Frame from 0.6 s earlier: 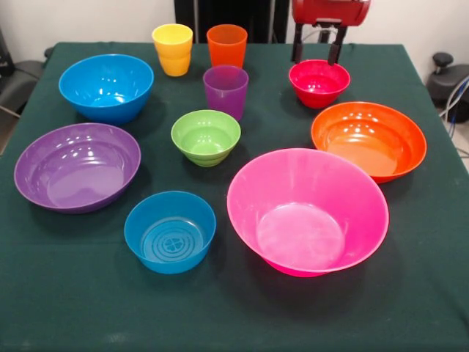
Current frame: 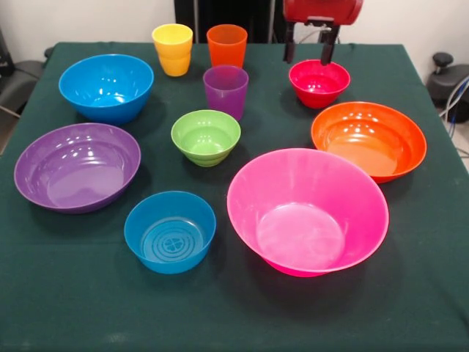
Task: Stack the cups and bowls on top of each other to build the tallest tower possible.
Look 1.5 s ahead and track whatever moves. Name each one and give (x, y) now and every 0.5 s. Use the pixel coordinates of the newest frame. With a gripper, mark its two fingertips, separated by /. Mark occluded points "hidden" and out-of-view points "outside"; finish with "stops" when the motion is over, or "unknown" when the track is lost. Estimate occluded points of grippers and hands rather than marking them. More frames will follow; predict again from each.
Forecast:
robot gripper: (287, 62)/(325, 65) (278, 63)/(315, 65) (273, 63)/(309, 65) (272, 63)/(309, 65)

